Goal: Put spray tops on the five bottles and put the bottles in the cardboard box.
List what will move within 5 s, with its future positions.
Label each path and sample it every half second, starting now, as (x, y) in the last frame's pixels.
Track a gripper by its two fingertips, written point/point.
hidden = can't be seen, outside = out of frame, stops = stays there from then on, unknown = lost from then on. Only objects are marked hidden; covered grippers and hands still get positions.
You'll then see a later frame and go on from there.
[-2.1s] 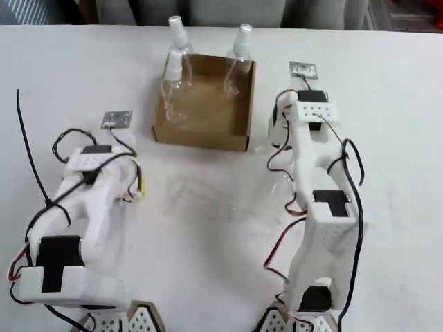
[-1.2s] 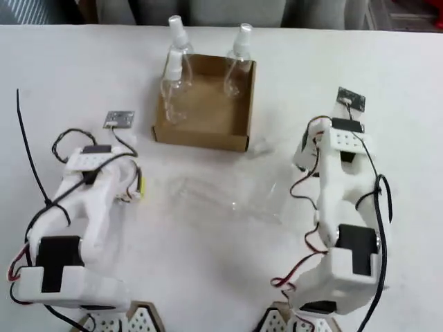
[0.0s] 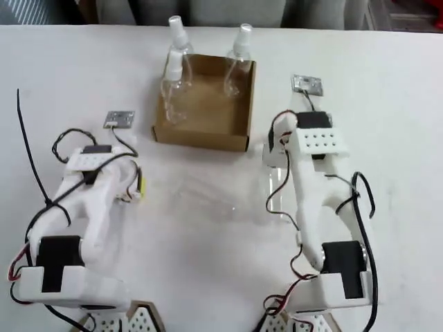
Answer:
clear plastic bottle: (277, 192) (275, 192) (275, 193) (275, 194) (275, 195) (274, 195) (272, 194) (274, 194) (283, 195) (276, 182) (263, 164)
right gripper: (269, 173)/(300, 173) (261, 178)/(293, 177) (256, 182)/(289, 180) (256, 184)/(288, 182) (257, 185)/(288, 183) (258, 183)/(287, 181) (259, 180)/(286, 178) (263, 177)/(288, 177) (271, 178)/(297, 178) (261, 165)/(290, 163) (244, 147)/(276, 144)

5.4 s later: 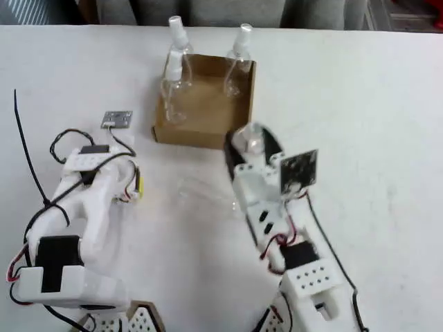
clear plastic bottle: (251, 149) (237, 165) (223, 181) (211, 194) stops
white spray top: hidden hidden hidden (104, 59) (186, 75) (187, 92) (187, 109) (189, 131) (196, 148) (202, 158) (204, 167)
left gripper: (119, 188)/(138, 190) (101, 138)/(128, 137) (84, 87)/(117, 84) (87, 51)/(126, 46) (172, 70)/(206, 68) (174, 86)/(208, 85) (174, 104)/(207, 104) (177, 126)/(208, 129) (186, 142)/(213, 147) (192, 151)/(218, 158) (195, 158)/(222, 168)
right gripper: (229, 131)/(264, 127) (214, 150)/(245, 142) (198, 169)/(226, 157) (186, 185)/(211, 169) (186, 185)/(211, 170) (186, 186)/(212, 171) stops

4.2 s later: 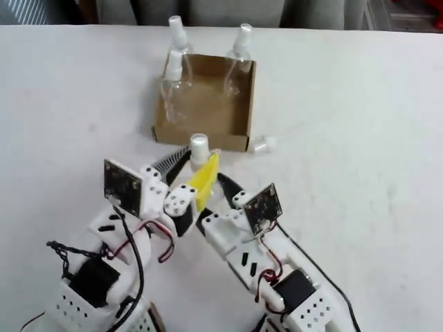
clear plastic bottle: (212, 194) (210, 195) (210, 195) (212, 195) (212, 195) (216, 195) (228, 183) (235, 159) (241, 134) (237, 103) (236, 88)
white spray top: (200, 152) (203, 163) (205, 168) (208, 169) (207, 169) (211, 167) (228, 156) (243, 132) (258, 107) (250, 73) (245, 55)
left gripper: (190, 146)/(217, 152) (193, 154)/(219, 162) (197, 160)/(224, 171) (200, 163)/(231, 179) (197, 156)/(230, 172) (182, 152)/(195, 159) (158, 151)/(164, 154) (150, 164)/(157, 166) (144, 177)/(152, 179) (144, 188)/(152, 190) (145, 192)/(154, 194)
right gripper: (186, 187)/(212, 171) (185, 189)/(210, 173) (185, 189)/(210, 173) (187, 187)/(212, 172) (187, 187)/(212, 172) (190, 185)/(218, 171) (204, 170)/(234, 160) (215, 141)/(249, 136) (226, 111)/(264, 111) (221, 81)/(257, 80) (220, 68)/(251, 65)

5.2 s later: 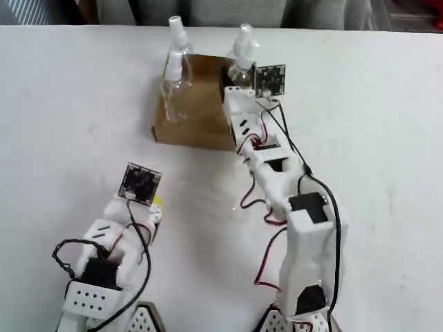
clear plastic bottle: (237, 87) (237, 87) (235, 89) (235, 89) (235, 93) (233, 96) (227, 97) (223, 97) stops
white spray top: (247, 55) (249, 57) (240, 59) (240, 59) (244, 62) (247, 65) hidden hidden hidden hidden hidden
right gripper: (224, 66)/(253, 64) (226, 68)/(255, 65) (222, 70)/(252, 61) (222, 70)/(252, 61) (223, 75)/(253, 67) (225, 77)/(255, 72) (229, 73)/(257, 70) (232, 74)/(259, 72) (235, 86)/(262, 84) (239, 93)/(260, 95) (268, 93)/(282, 102)

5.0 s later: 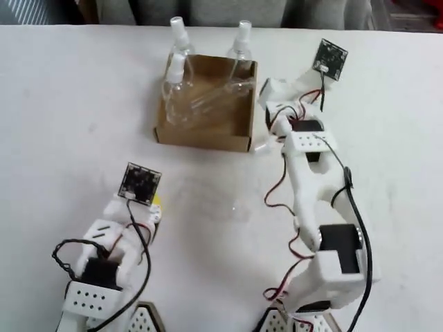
clear plastic bottle: (223, 96) (223, 96) (223, 96) (223, 96) (223, 97) (223, 101) (223, 105) stops
right gripper: (268, 93)/(282, 102) (277, 88)/(291, 99) (280, 84)/(294, 97) (276, 83)/(288, 96) (283, 84)/(293, 95) (301, 92)/(311, 102) (319, 100)/(329, 109) (330, 107)/(340, 114) (326, 125)/(338, 130) (316, 163)/(330, 167) (312, 184)/(327, 188)

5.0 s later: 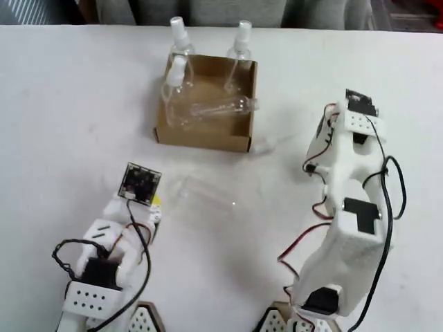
clear plastic bottle: (224, 107) (224, 107) (224, 107) (224, 107) (224, 107) (223, 107) (222, 106) (220, 102) (219, 99) (217, 95) (217, 94)
right gripper: (312, 184)/(327, 188) (311, 184)/(330, 188) (278, 145)/(302, 149) (228, 120)/(248, 129) (213, 111)/(231, 127) (211, 104)/(230, 124) (210, 98)/(229, 121) (209, 96)/(227, 117) (209, 93)/(225, 114) (207, 89)/(223, 109) (206, 83)/(222, 105)

